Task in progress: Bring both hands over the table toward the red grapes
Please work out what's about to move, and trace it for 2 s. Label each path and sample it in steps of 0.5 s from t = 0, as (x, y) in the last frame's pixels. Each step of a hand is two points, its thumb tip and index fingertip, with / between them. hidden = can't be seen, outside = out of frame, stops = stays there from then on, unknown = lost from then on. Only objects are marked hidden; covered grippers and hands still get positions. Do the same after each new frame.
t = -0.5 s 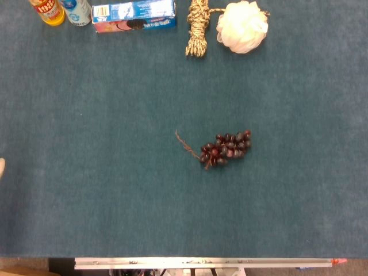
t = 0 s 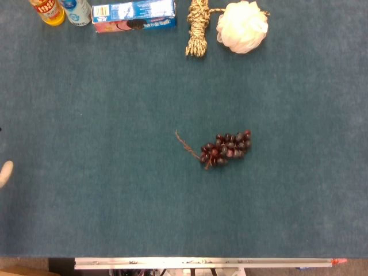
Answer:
left robot hand: (10, 163)/(0, 108) (42, 166)/(37, 112) (69, 161)/(81, 120) (94, 170)/(113, 132) (104, 185)/(128, 150)
right robot hand: outside (355, 158)/(357, 107) (312, 160)/(294, 128) (279, 181)/(251, 157) (275, 189)/(246, 168)

